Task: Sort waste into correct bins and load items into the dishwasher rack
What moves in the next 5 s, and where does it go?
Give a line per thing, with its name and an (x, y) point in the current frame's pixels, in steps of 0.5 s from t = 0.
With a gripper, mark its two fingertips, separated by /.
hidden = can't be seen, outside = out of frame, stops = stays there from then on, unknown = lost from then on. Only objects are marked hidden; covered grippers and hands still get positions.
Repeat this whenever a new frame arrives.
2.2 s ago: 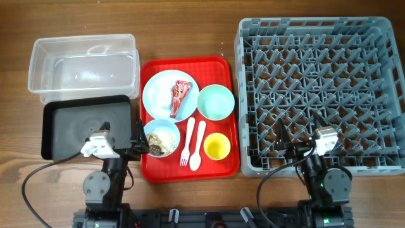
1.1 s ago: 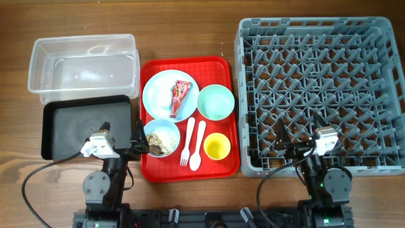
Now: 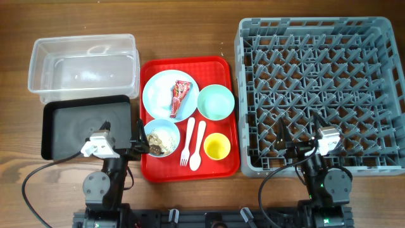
crumpled white napkin: (165, 97) (165, 97) (165, 97) hidden hidden hidden hidden (82, 78) hidden hidden (82, 78)
red wrapper: (180, 97) (180, 97) (180, 97) (180, 97) (181, 98) (182, 98) (182, 98) (183, 98) (120, 59) (101, 56) (108, 69)
robot's left gripper: (109, 121)/(139, 119) (109, 111)/(140, 105) (108, 97)/(140, 89) (151, 83)/(177, 84) (165, 97)/(166, 97) (90, 64)/(107, 58) (156, 85)/(180, 85) (177, 103)/(187, 104) (149, 74)/(150, 74) (95, 68)/(111, 55) (163, 116)/(176, 114)
robot's right gripper: (280, 118)/(313, 114) (283, 104)/(317, 103) stops

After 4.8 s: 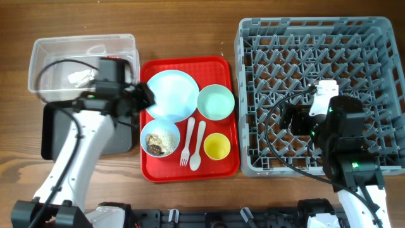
light blue bowl: (160, 138) (146, 132) (132, 125) (118, 118) (113, 106) (112, 103) (156, 124) (169, 136) stops
rice and food scraps: (160, 142) (146, 136) (131, 129) (116, 123) (110, 126) stops
yellow cup: (216, 146) (216, 146) (216, 146) (216, 146) (216, 146) (216, 146) (216, 146) (216, 146) (216, 146) (222, 109) (239, 95)
robot's left gripper: (138, 102)/(153, 95) (175, 132)/(188, 133) (177, 138)/(177, 138) (133, 108)/(133, 108) (108, 96)/(108, 96) (101, 90)/(101, 90) (171, 113)/(171, 113) (186, 127)/(201, 127) (208, 147)/(209, 147) (195, 71)/(195, 71) (234, 99)/(234, 99)
robot's right gripper: (281, 103)/(314, 103) (281, 103)/(314, 103) (281, 103)/(314, 103) (281, 103)/(314, 103) (281, 103)/(314, 103) (281, 103)/(314, 103) (281, 103)/(314, 103) (281, 103)/(314, 103) (281, 104)/(314, 103) (244, 106)/(263, 94) (239, 111)/(239, 93)

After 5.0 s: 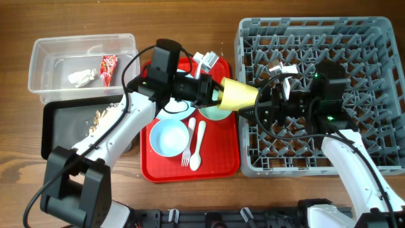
yellow cup: (239, 95) (240, 96) (240, 89) (261, 104) (279, 119) (298, 134) (298, 134) hidden (298, 134) stops
mint green bowl: (216, 102) (216, 102) (216, 102) (216, 102) (216, 102) (216, 102) (216, 102) (212, 101) (210, 100) (270, 33) (313, 30)
robot's left gripper: (234, 99)/(234, 99) (236, 101)/(236, 101) (213, 95)/(224, 88) (131, 107)/(161, 96) (129, 107)/(159, 95) (121, 115)/(150, 100) (110, 116)/(138, 98) stops
robot's right gripper: (239, 111)/(239, 93) (239, 106)/(240, 89) (239, 95)/(245, 86) (295, 112)/(317, 117) (291, 120)/(321, 131) (235, 88)/(263, 84) (210, 109)/(237, 110) (220, 112)/(228, 113) (226, 108)/(226, 108) (292, 28)/(292, 28) (334, 27)/(334, 27)

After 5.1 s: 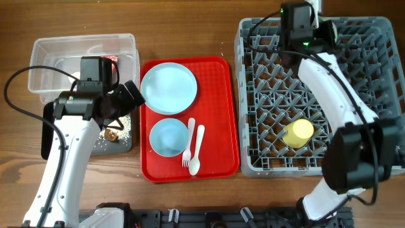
light blue bowl: (169, 137) (169, 137) (169, 137) (169, 137) (169, 137) (169, 137) (181, 121) (197, 101) (212, 81) hidden hidden
yellow cup: (298, 134) (298, 134) (298, 134) (300, 134) (303, 134) (306, 134) stops
mint green bowl: (320, 33) (312, 35) (305, 38) (300, 43) (296, 50) (292, 56) stops
robot's left gripper: (110, 115)/(138, 97) (110, 115)/(138, 97) (110, 115)/(138, 97) (110, 115)/(138, 97) (110, 115)/(138, 97) (110, 115)/(138, 97) (110, 115)/(138, 97) (78, 134)/(102, 109) stops
robot's right gripper: (331, 32)/(332, 32) (334, 35)/(334, 35) (317, 43)/(317, 43) (286, 52)/(303, 50) (229, 94)/(236, 93) (242, 98)/(247, 98) (239, 91)/(247, 91) (181, 126)/(194, 120) (229, 82)/(230, 82) (376, 43)/(376, 43) (367, 59)/(367, 59)

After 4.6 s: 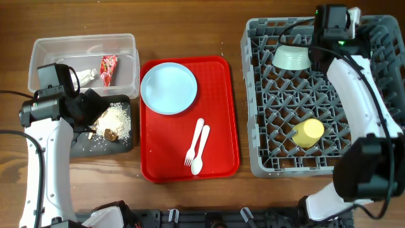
light blue bowl: hidden (333, 68) (322, 78) hidden hidden hidden (340, 76) (327, 85) (313, 93) stops
robot's right gripper: (369, 50)/(369, 49) (356, 64)/(357, 64) (297, 74)/(321, 75) (225, 104)/(240, 101) (293, 90)/(299, 91) (320, 79)/(326, 81) (343, 62)/(346, 63) (334, 66)/(337, 67) (310, 74)/(320, 76) (253, 93)/(265, 91) (194, 145)/(211, 147)

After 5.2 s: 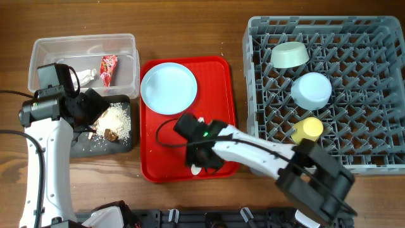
white plastic fork: (194, 141) (165, 137) (166, 138) (166, 138) (166, 138) (166, 138) (167, 140) (172, 144) (187, 151) (196, 151) (204, 150)
white plastic spoon: (201, 151) (196, 148) (214, 136) (247, 116) hidden hidden hidden hidden hidden hidden hidden
robot's right gripper: (191, 161)/(206, 162) (191, 164)/(197, 166) (209, 151)/(210, 151) (263, 113)/(263, 113) (210, 99)/(225, 98) (162, 129)/(176, 130) (165, 141)/(179, 142) (141, 130)/(157, 128) (173, 150)/(189, 147) (186, 148)/(206, 146) (202, 154)/(205, 155)

